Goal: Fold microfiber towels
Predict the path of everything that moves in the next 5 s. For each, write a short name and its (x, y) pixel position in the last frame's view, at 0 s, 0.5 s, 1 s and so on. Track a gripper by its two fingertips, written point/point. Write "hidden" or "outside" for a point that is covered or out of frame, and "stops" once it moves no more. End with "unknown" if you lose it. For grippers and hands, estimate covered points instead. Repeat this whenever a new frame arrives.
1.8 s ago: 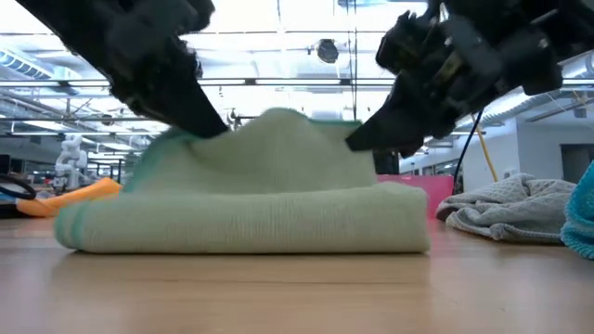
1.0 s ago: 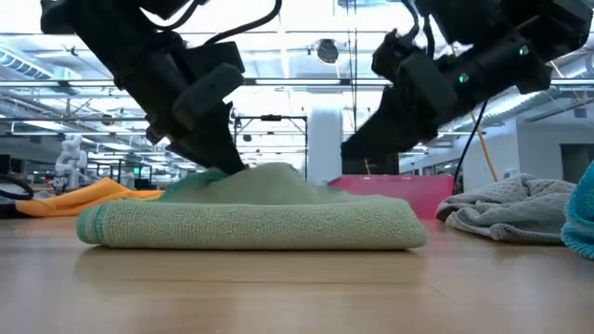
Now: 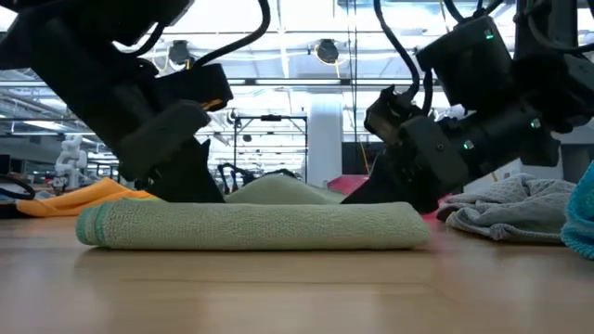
pale green towel with teal trim: (252, 219) (249, 221) (241, 224) (238, 225) (238, 225) (238, 225) (237, 224) (226, 213) (208, 199) (208, 185) (200, 156)
robot's left gripper: (223, 224)/(227, 227) (258, 176)/(261, 178) (230, 217)/(232, 221) (209, 119)/(205, 115) (142, 111)/(118, 101) (142, 213)/(74, 244) (129, 250)/(102, 271) (114, 188)/(110, 189) (105, 169)/(102, 169) (80, 156)/(78, 156) (40, 139)/(38, 138)
robot's right gripper: (330, 226)/(330, 226) (297, 162)/(297, 162) (313, 214)/(313, 214) (395, 98)/(395, 98) (458, 130)/(458, 130) (439, 145)/(432, 149) (393, 150)/(374, 155) (353, 189)/(328, 174) (346, 248)/(333, 220) (348, 195)/(344, 194) (343, 103)/(340, 106)

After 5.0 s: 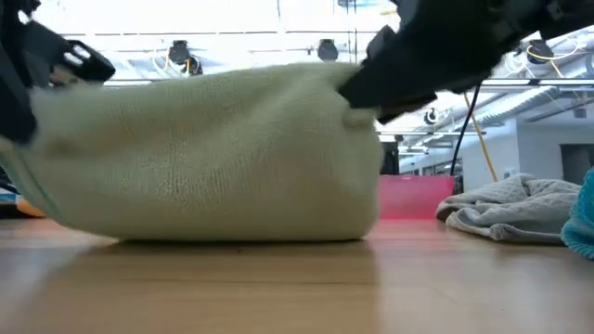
pale green towel with teal trim: (200, 156) (186, 154) (172, 153) (164, 196) (162, 209) (162, 211) (162, 214) (162, 214) (164, 215) (178, 208) (239, 174)
robot's left gripper: (40, 139)/(38, 138) (82, 150)/(79, 149) outside (91, 173)/(83, 174) (123, 171)/(113, 176) (146, 141)/(138, 143) (141, 201)/(138, 203) (154, 181)/(149, 183) (119, 183)/(82, 198) (139, 231)/(117, 255) (162, 204)/(159, 207)
robot's right gripper: (343, 103)/(340, 106) (334, 137)/(332, 139) (322, 98)/(320, 102) (277, 193)/(277, 194) (272, 178)/(277, 187) (267, 86)/(272, 99) (239, 168)/(242, 170) (251, 231)/(252, 231) (250, 229)/(251, 229) (246, 205)/(247, 206) (281, 35)/(289, 53)

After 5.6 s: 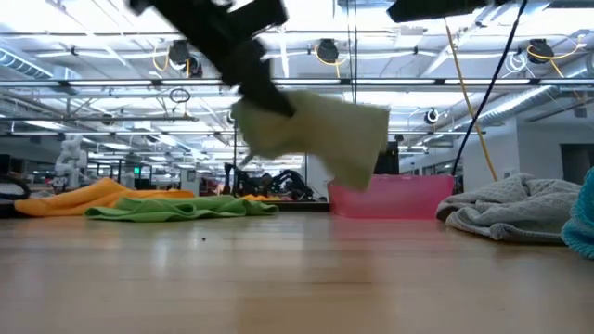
pale green towel with teal trim: (314, 133) (347, 95) (377, 131) (390, 156) (390, 169) (390, 173) (390, 173) (390, 177) (391, 182) (392, 187) (391, 191)
robot's left gripper: (293, 112)/(293, 112) (332, 83)/(334, 83) (364, 130)/(365, 130) (379, 145)/(381, 145) (373, 166)/(376, 167) (370, 174)/(377, 180) (359, 155)/(366, 161) (307, 131)/(313, 133) (277, 147)/(284, 150) (270, 133)/(278, 133) (273, 131)/(281, 130)
robot's right gripper: (388, 18)/(394, 20) outside (410, 56)/(416, 56) (411, 55)/(417, 55) (408, 73)/(413, 73) (413, 128)/(416, 128) (428, 148)/(429, 148) (420, 171)/(420, 171) (412, 164)/(413, 164) (427, 172)/(427, 172) (429, 205)/(429, 205)

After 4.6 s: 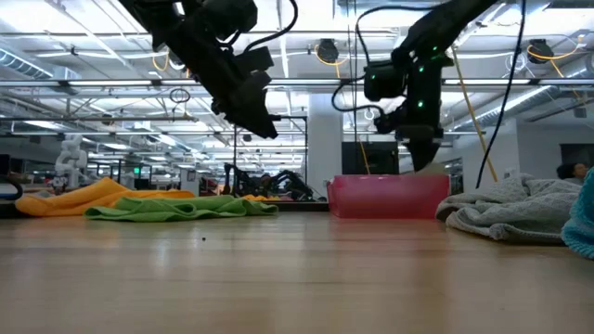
robot's left gripper: (269, 136)/(277, 135) (274, 131)/(281, 130) (281, 123)/(289, 120) (289, 105)/(297, 103) (291, 99)/(298, 96) (291, 90)/(296, 85) (246, 127)/(249, 130) (131, 193)/(138, 203) (140, 186)/(147, 197) (152, 208)/(158, 219) (167, 221)/(168, 221)
robot's right gripper: (424, 179)/(424, 179) (429, 203)/(429, 203) (390, 166)/(390, 166) (355, 192)/(355, 192) (364, 188)/(365, 188) (406, 205)/(406, 205) (391, 147)/(391, 147) (390, 127)/(390, 127) (393, 125)/(393, 125) (408, 114)/(408, 114) (399, 104)/(399, 104)

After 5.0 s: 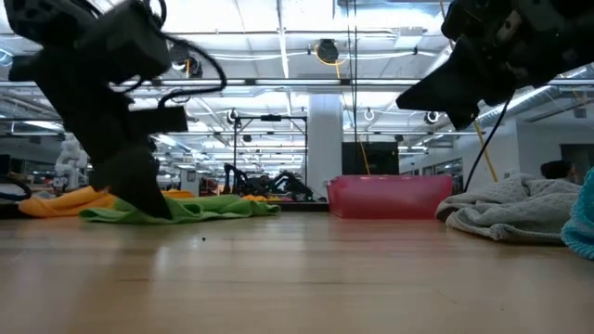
bright green towel: (179, 209) (175, 195) (169, 195) (202, 179) (215, 171) (215, 169) (210, 170) (206, 171) (211, 168) (215, 168) (217, 169)
robot's left gripper: (167, 221)/(168, 221) (189, 165)/(188, 164) (193, 127)/(190, 121) (210, 56)/(210, 55) outside outside outside outside (152, 2)/(151, 0) (168, 12)/(168, 11) (173, 19)/(172, 15)
robot's right gripper: (399, 104)/(399, 104) (325, 108)/(325, 109) (238, 121)/(239, 121) (247, 137)/(247, 137) (289, 197)/(289, 197) (289, 161)/(289, 161) (284, 125)/(288, 128) (252, 66)/(262, 82) (274, 59)/(280, 81) outside/(451, 4) (458, 82)/(408, 121)

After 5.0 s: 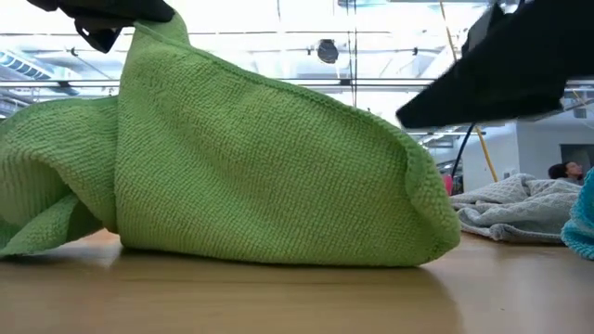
bright green towel: (217, 169) (218, 170) (218, 169) (222, 176) (218, 200) (239, 228) (246, 199) (244, 203) (238, 212) (239, 213) (239, 216)
robot's left gripper: (173, 19)/(172, 15) (176, 19)/(174, 15) (176, 21)/(175, 17) (176, 21)/(174, 17) (154, 14)/outside (118, 63)/(75, 39) (103, 175)/(54, 200) (108, 193)/(91, 208) (89, 198)/(87, 199) (97, 129)/(96, 129) (119, 144)/(118, 144)
robot's right gripper: (458, 82)/(408, 121) (431, 280)/(400, 253) (390, 184)/(380, 180) (432, 196)/(424, 195) (440, 261)/(439, 260) (472, 248)/(470, 248) (444, 143)/(443, 143) (433, 151)/(432, 151) (418, 158)/(413, 160) (477, 85)/(434, 117) (461, 106)/(410, 108)

